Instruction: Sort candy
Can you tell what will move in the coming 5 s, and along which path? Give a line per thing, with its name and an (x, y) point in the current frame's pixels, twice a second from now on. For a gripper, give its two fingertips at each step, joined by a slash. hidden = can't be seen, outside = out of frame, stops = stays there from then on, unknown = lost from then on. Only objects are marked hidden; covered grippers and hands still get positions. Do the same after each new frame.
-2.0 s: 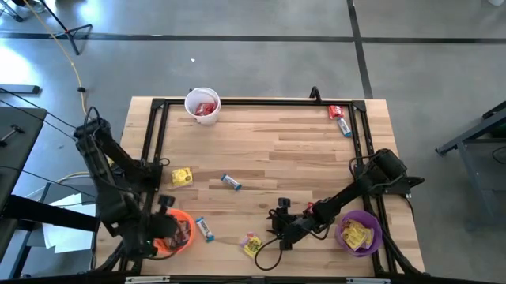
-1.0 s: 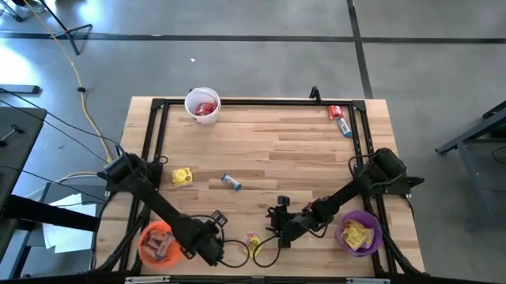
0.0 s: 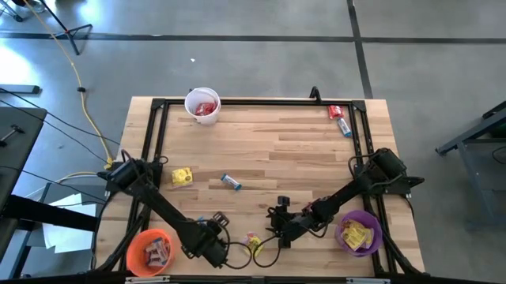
orange bucket: (151, 252) (151, 252) (151, 252) (151, 252) (151, 252) (151, 252) (151, 252) (153, 251) (161, 248) (168, 245) (169, 245)
robot's left gripper: (213, 229)/(207, 235) (212, 230)/(207, 235) (213, 230)/(205, 239) (210, 232)/(203, 239) (206, 236)/(205, 237) (204, 242)/(204, 242) (168, 251)/(168, 252) (167, 242)/(167, 242) (186, 242)/(186, 242) (184, 238)/(182, 246) (181, 241)/(179, 251)

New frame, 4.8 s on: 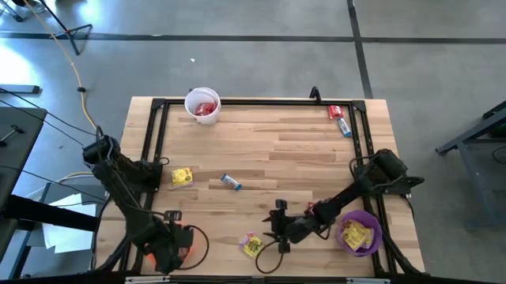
yellow candy packet: (251, 245) (251, 245) (251, 245) (251, 245) (251, 244) (255, 240) (285, 231) (323, 232) (352, 233) stops
robot's left gripper: (179, 237)/(177, 247) (187, 239)/(184, 249) (214, 235)/(209, 245) (232, 224)/(227, 232) (240, 204)/(237, 213) (238, 203)/(235, 212) (237, 206)/(234, 215) (243, 189)/(240, 198) (248, 156)/(248, 165) (250, 132)/(252, 141) (247, 124)/(250, 132)
robot's right gripper: (263, 233)/(263, 222) (262, 240)/(261, 228) (256, 247)/(255, 233) (257, 247)/(256, 233) (256, 243)/(255, 237) (259, 238)/(259, 238) (291, 229)/(291, 229) (334, 218)/(334, 218) (365, 217)/(365, 217) (365, 228)/(365, 228) (362, 224)/(363, 224)

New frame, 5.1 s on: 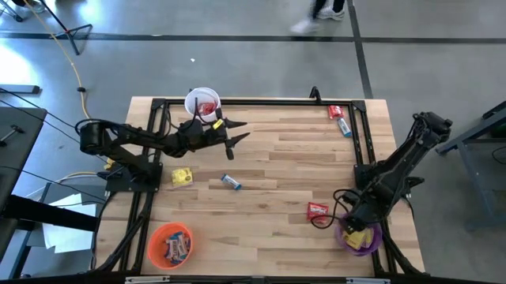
robot's left gripper: (247, 124)/(250, 132) (247, 123)/(249, 132) (245, 124)/(247, 128) (242, 131)/(242, 131) (235, 128)/(235, 128) stops
robot's right gripper: (360, 224)/(361, 224) (361, 218)/(368, 212) (347, 187)/(347, 187) (312, 152)/(312, 152) (301, 128)/(301, 128) (311, 122)/(314, 120) (333, 122)/(341, 119) (335, 123)/(343, 119) (335, 126)/(341, 123) (328, 128)/(329, 128) (326, 128)/(328, 125)

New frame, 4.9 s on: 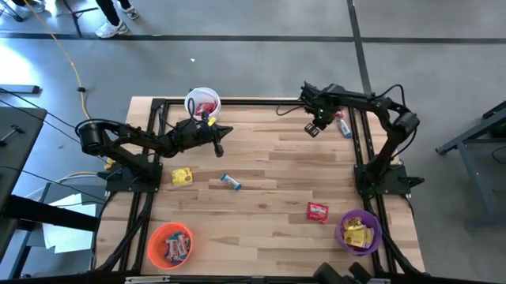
blue and silver candy bar: (344, 128) (344, 128) (344, 128) (344, 129) (339, 133) (338, 134) (340, 134) (340, 134) (337, 133) (323, 129) hidden
robot's right gripper: (322, 127)/(323, 125) (339, 123)/(347, 118) (336, 121)/(344, 117) (336, 128)/(343, 124) (325, 135)/(332, 131) (332, 141)/(333, 133) (336, 138)/(335, 130) (336, 137)/(337, 130) (334, 136)/(334, 134) (305, 127)/(305, 126) (258, 120)/(258, 119)

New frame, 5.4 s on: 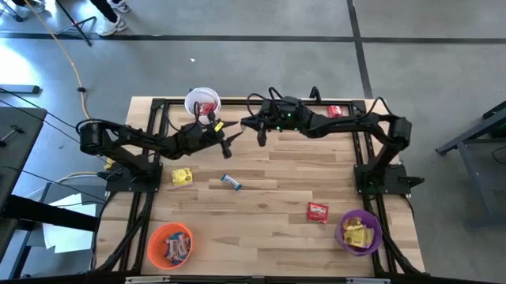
blue and silver candy bar: (244, 128) (241, 126) (239, 126) (239, 126) (237, 129) (224, 142) (200, 184) (182, 223) (177, 243) (172, 250) (173, 253)
robot's left gripper: (239, 123)/(242, 132) (239, 123)/(243, 133) (240, 125)/(242, 129) (241, 129)/(241, 129) (240, 130)/(240, 130) (223, 146)/(223, 146) (196, 191)/(196, 191) (169, 232)/(169, 232) (163, 261)/(163, 261) (160, 254)/(160, 254) (159, 253)/(161, 255)
robot's right gripper: (242, 121)/(242, 121) (241, 118)/(241, 118) (239, 120)/(239, 120) (239, 122)/(240, 118) (245, 120)/(248, 111) (255, 120)/(255, 119) (250, 123)/(250, 123) stops

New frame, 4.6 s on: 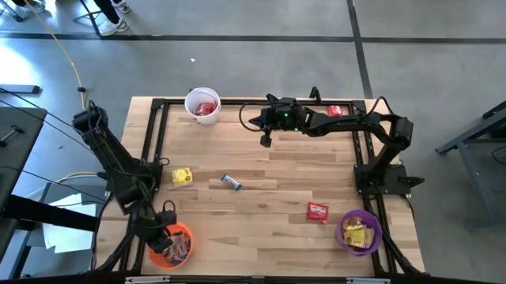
red candy packet: (318, 212) (318, 212) (318, 212) (318, 212) (318, 212) (318, 212) (318, 212) (318, 212) (312, 206) (290, 182) (262, 147)
robot's left gripper: (161, 252)/(161, 253) (159, 255)/(161, 258) (166, 244)/(166, 244) (203, 197)/(203, 197) (240, 158)/(240, 158) (247, 156)/(247, 156) (249, 155)/(249, 155) (249, 155)/(249, 155) (245, 153)/(245, 153) (244, 155)/(244, 155) (235, 151)/(235, 152)
robot's right gripper: (249, 121)/(249, 121) (250, 120)/(250, 120) (250, 122)/(250, 122) (251, 128)/(251, 128) (282, 124)/(282, 124) (302, 150)/(303, 148) (310, 202)/(313, 193) (310, 215)/(311, 205) (304, 207)/(304, 204) (284, 182)/(284, 182) (259, 142)/(259, 141)

